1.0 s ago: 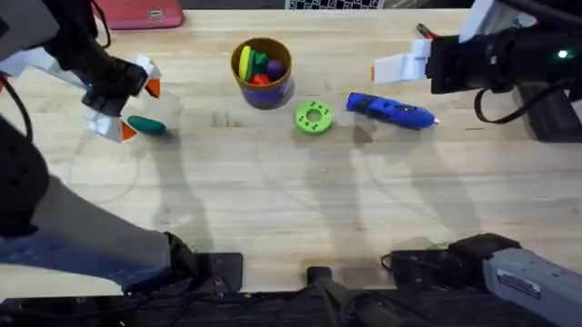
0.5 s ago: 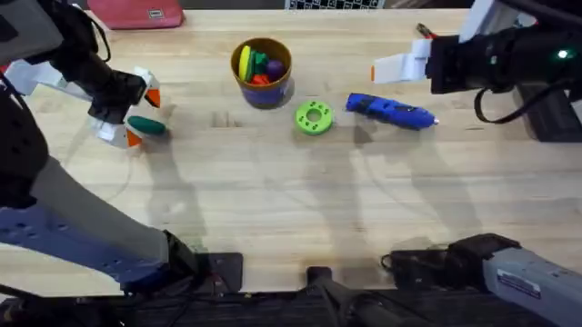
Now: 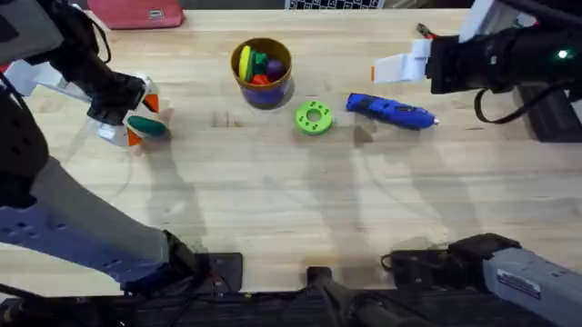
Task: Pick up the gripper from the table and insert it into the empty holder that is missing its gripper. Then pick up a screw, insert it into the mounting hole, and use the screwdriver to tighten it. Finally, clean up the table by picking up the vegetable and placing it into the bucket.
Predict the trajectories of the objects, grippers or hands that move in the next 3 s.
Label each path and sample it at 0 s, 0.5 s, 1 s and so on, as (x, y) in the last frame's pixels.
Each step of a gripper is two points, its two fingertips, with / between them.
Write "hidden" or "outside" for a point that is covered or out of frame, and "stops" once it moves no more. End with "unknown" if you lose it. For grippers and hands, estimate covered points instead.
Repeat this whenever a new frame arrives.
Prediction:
dark green toy cucumber: (146, 125) (149, 125) (146, 116) (193, 74) (240, 33) (246, 55) (246, 68)
left gripper: (142, 141)/(157, 113) (143, 137)/(156, 120) (142, 127)/(155, 113) (188, 77)/(204, 71) (234, 26)/(254, 30) (232, 42)/(275, 44) (229, 47)/(282, 49)

